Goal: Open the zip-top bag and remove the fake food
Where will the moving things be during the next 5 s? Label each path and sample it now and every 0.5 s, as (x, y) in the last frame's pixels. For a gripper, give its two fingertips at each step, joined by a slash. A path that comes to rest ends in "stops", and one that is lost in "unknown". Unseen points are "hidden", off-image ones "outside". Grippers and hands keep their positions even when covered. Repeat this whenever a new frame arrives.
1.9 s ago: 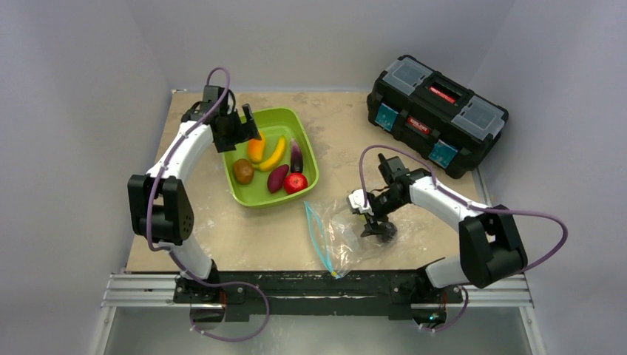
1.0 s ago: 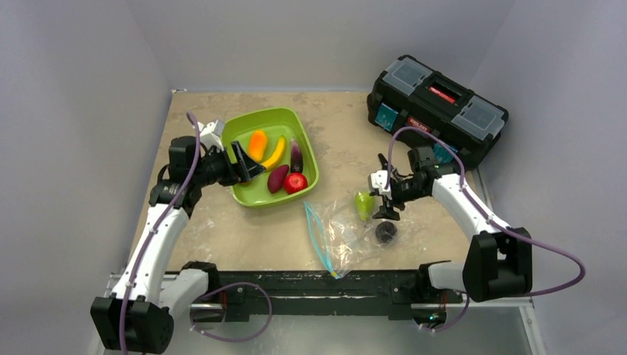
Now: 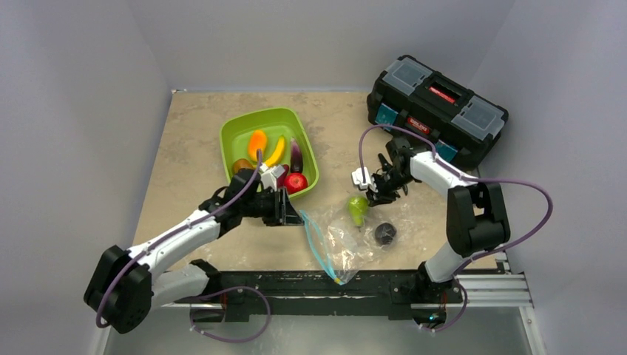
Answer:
green fake pear: (359, 209) (357, 212) (357, 215) (360, 215) (367, 217) (370, 218) (367, 222) (358, 228) (352, 233) (355, 235) (344, 236)
dark round fake fruit: (385, 233) (386, 237) (386, 239) (387, 240) (392, 242) (393, 243) (394, 243) (389, 250) (387, 257) stops
robot's left gripper: (298, 222)/(303, 222) (306, 232)/(318, 230) (313, 229)/(324, 227) (324, 230)/(325, 229) (326, 222)/(327, 222) (326, 225)/(327, 225) (328, 224)/(328, 224) (328, 226)/(328, 226) (328, 226)/(329, 226) (331, 224)/(331, 224) (335, 218)/(336, 219)
robot's right gripper: (370, 205)/(369, 201) (369, 210)/(369, 208) (369, 209)/(369, 208) (371, 207)/(371, 206) (383, 208)/(383, 206) (383, 216)/(382, 200) (381, 221)/(376, 210) (371, 226)/(369, 223) (368, 229)/(362, 217) (368, 233)/(360, 217) (360, 233)/(358, 228)

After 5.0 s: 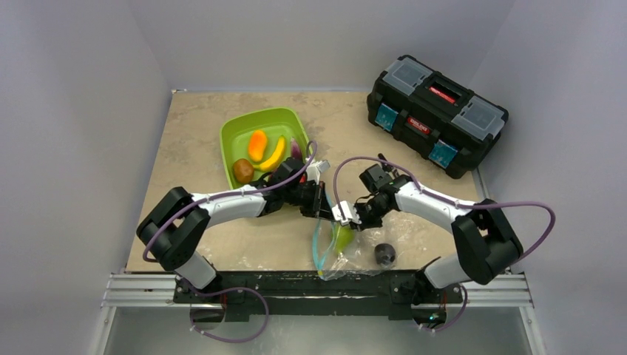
green fake pear: (344, 236) (341, 233) (343, 231) (336, 228) (334, 228) (334, 228) (334, 228) (333, 229) (332, 231) (331, 235) (332, 236)
dark round fake fruit: (385, 254) (385, 244) (388, 245) (386, 241) (385, 240) (385, 240) (385, 240) (385, 240) (385, 241) (381, 249) (381, 250)
robot's left gripper: (335, 219)/(336, 219) (337, 216)/(338, 216) (339, 213)/(339, 213) (337, 214)/(340, 214) (318, 207)/(331, 210) (315, 223)/(324, 224) (321, 224)/(332, 226) (323, 227)/(337, 229) (325, 228)/(341, 229) (327, 228)/(344, 229) (329, 231)/(345, 232)
robot's right gripper: (358, 230)/(357, 228) (358, 217)/(355, 204) (358, 234)/(352, 218) (350, 224)/(349, 221) (349, 223)/(348, 221) (349, 223)/(348, 221) (348, 223)/(348, 221) (348, 224)/(348, 222) (347, 225)/(346, 224) stops

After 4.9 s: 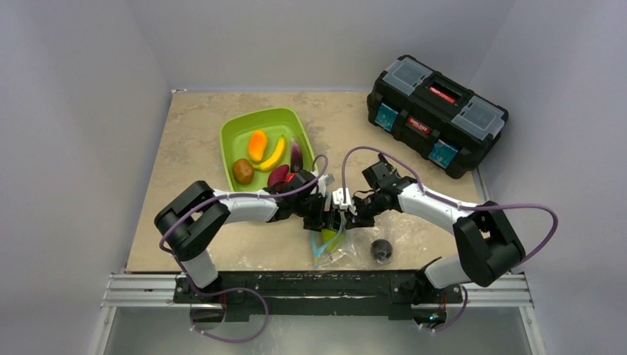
green fake pear: (332, 236) (333, 237) (332, 234) (329, 230) (324, 226) (307, 216) (286, 204) (265, 191) (258, 183) stops
robot's left gripper: (328, 231)/(345, 232) (330, 232)/(345, 232) (330, 228)/(345, 229) (326, 221)/(342, 223) (317, 214)/(334, 216) (307, 207)/(325, 209) (287, 194)/(305, 194) (257, 184)/(276, 181) (249, 172)/(268, 168) (239, 172)/(262, 167) (233, 165)/(260, 159)
robot's right gripper: (345, 228)/(345, 227) (346, 228)/(345, 226) (347, 225)/(347, 224) (348, 223)/(348, 221) (348, 223)/(348, 221) (348, 222)/(348, 220) (348, 222)/(348, 220) (349, 222)/(349, 220) (349, 222)/(349, 220) (350, 223)/(349, 218) (355, 222)/(353, 212)

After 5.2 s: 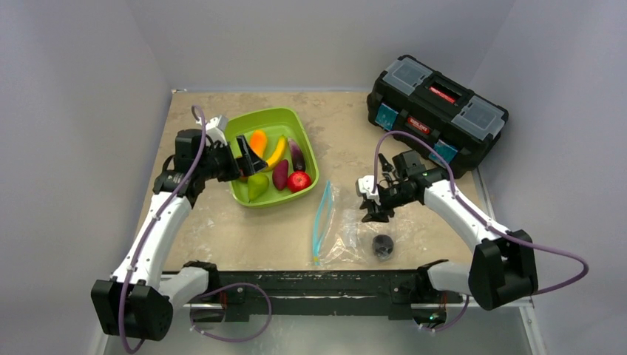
clear zip-top bag with blue seal: (355, 229) (355, 229) (355, 229) (353, 227) (350, 222) (353, 212) (360, 200) (359, 209) (358, 210) (356, 212) (357, 217)
dark round fake fruit: (383, 246) (383, 246) (383, 246) (380, 245) (372, 237) (370, 219) (380, 208) (380, 217) (378, 215) (371, 215) (368, 222)
robot's left gripper: (244, 170)/(266, 164) (259, 189)/(277, 185) (295, 209)/(312, 211) (315, 224)/(333, 227) (325, 228)/(328, 228) (335, 221)/(336, 221) (341, 219)/(341, 219) (341, 220)/(342, 220) (345, 217)/(346, 217) (349, 218)/(350, 218) (340, 226)/(341, 226)
robot's right gripper: (362, 220)/(360, 209) (375, 230)/(373, 218) (388, 243)/(385, 229) (393, 246)/(388, 225) (378, 236)/(377, 232) (380, 200)/(381, 198) (392, 193)/(394, 190) (391, 205)/(393, 188) (388, 226)/(386, 204) (379, 217)/(379, 215) (377, 228)/(372, 204)

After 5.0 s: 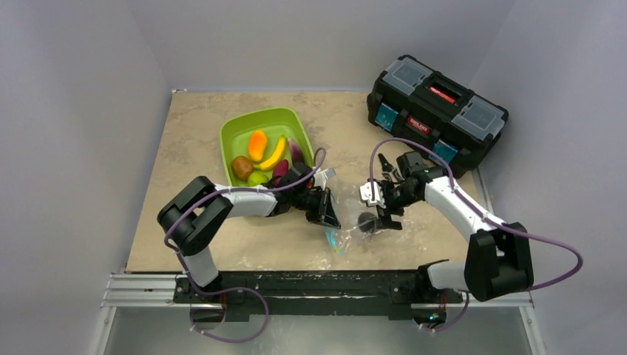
dark round fake fruit: (367, 223) (367, 225) (357, 225) (357, 224) (356, 227) (349, 223) (344, 217) (344, 221) (344, 227) stops
robot's left gripper: (340, 226)/(340, 226) (343, 228)/(343, 228) (343, 229)/(344, 229) (348, 228)/(348, 228) (347, 228)/(348, 228) (349, 225)/(355, 225) (326, 215)/(339, 221) (304, 210)/(313, 225) (327, 214)/(332, 230) (335, 217)/(339, 239) (341, 218)/(348, 244)
robot's right gripper: (377, 228)/(371, 200) (379, 232)/(372, 207) (366, 223)/(365, 221) (365, 227)/(363, 215) (367, 232)/(364, 222) (357, 217)/(356, 216) (358, 214)/(358, 213) (358, 222)/(358, 221) (357, 224)/(357, 223) stops

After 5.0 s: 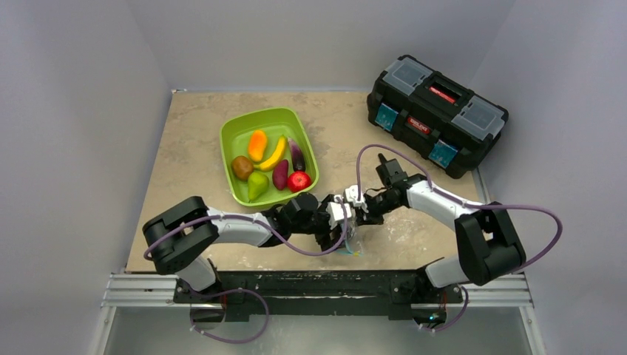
dark round fake fruit: (343, 231) (339, 231) (336, 229) (334, 226) (325, 218) (293, 192) (271, 171) (265, 152) (265, 143) (268, 141) (268, 139)
robot's left gripper: (341, 219)/(347, 244) (334, 219)/(343, 241) (340, 222)/(346, 237) (336, 217)/(343, 234) (320, 208)/(329, 223) (288, 185)/(302, 192) (257, 163)/(275, 161) (250, 149)/(268, 146) (256, 147)/(273, 145) (256, 142)/(279, 141) (252, 140)/(281, 138)
robot's right gripper: (353, 225)/(353, 224) (350, 223)/(349, 222) (350, 222)/(350, 221) (355, 219)/(355, 218) (357, 218)/(357, 216) (358, 217)/(358, 215) stops

